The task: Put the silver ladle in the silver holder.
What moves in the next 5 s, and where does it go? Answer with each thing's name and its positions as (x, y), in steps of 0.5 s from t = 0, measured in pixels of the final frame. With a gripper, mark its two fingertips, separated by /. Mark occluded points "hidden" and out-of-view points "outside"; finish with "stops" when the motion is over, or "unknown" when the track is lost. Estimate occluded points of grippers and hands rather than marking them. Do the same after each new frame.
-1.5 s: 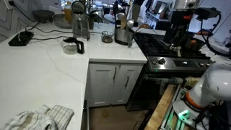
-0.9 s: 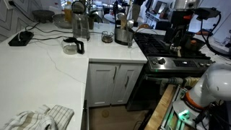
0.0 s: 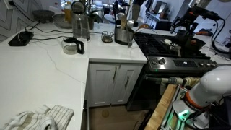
gripper: (183, 37)/(171, 34) (187, 38)/(177, 33) (186, 37)/(176, 32) (184, 37)/(175, 32) (182, 40)/(174, 35) (180, 42)/(173, 37) (180, 45)/(173, 40) (177, 47)/(171, 43) (174, 47)/(171, 45) (174, 46)/(171, 45) (173, 46)/(172, 45)

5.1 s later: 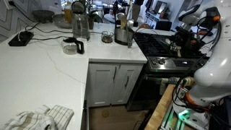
silver ladle: (173, 46) (174, 42) (175, 37) (175, 25) (163, 17) (151, 11) (145, 10) (140, 11) (136, 11) (135, 14) (133, 17)
gripper: (172, 46)/(172, 45) (172, 45)/(172, 45) (176, 39)/(175, 39) (175, 29)/(174, 29) (163, 19)/(162, 18) (151, 13)/(150, 12) (151, 12)/(150, 11) (144, 7)/(143, 7) (143, 11)/(142, 11) (140, 12)/(139, 12) (136, 16)/(135, 16)

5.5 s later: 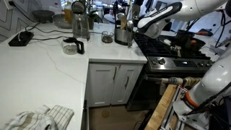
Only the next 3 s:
silver ladle: (131, 21) (129, 24) (128, 25) (126, 25) stops
gripper: (134, 21)/(133, 20) (134, 22)/(133, 22) (134, 24)/(131, 23) (137, 22)/(130, 22) (145, 32)/(139, 33) (152, 39)/(145, 39) (165, 31)/(158, 31)

